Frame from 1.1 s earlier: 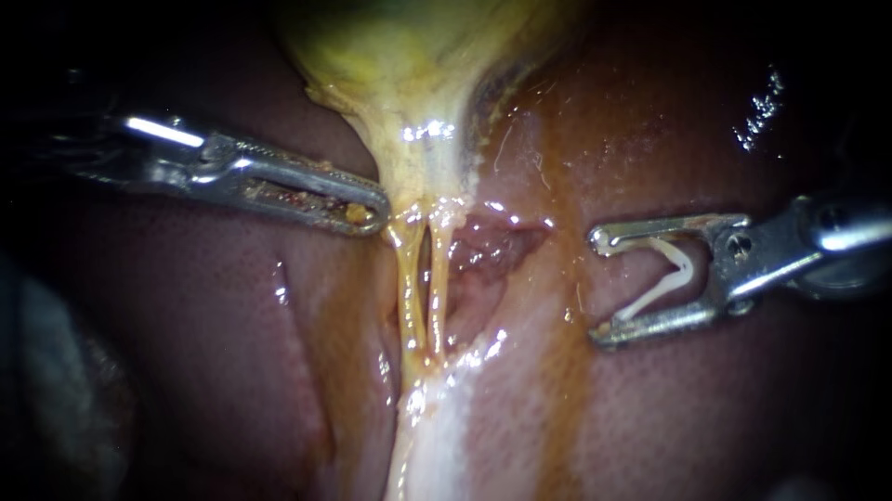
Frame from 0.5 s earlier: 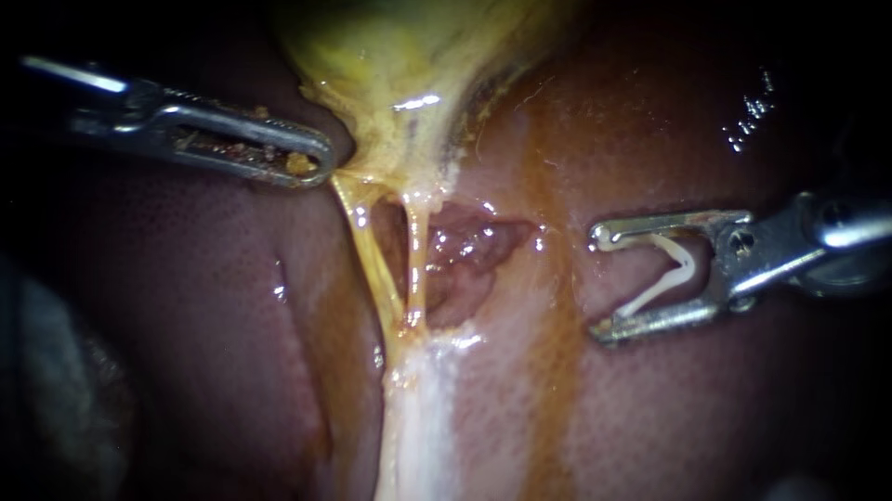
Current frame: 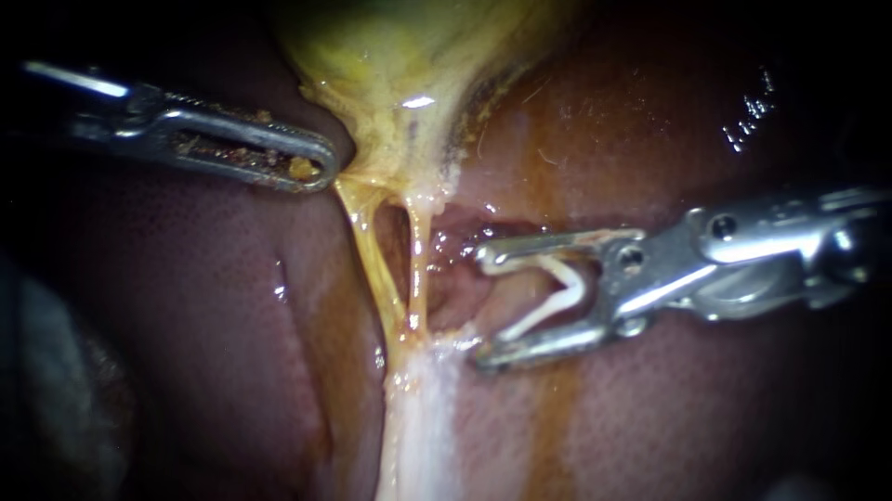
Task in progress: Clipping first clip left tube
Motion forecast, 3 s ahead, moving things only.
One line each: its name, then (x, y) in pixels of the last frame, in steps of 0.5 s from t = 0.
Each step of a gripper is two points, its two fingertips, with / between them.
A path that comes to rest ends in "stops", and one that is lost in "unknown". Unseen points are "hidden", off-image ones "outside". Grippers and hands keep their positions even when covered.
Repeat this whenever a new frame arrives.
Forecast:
white surgical clip: (544, 294) (459, 306) (438, 312) (391, 339) (378, 357) (372, 347) (367, 338)
right gripper: (478, 259)/(475, 360) (404, 277)/(390, 367) (390, 283)/(376, 368) (338, 311)/(333, 395) (318, 331)/(314, 414) (310, 335)/(308, 383) (304, 338)/(304, 358)

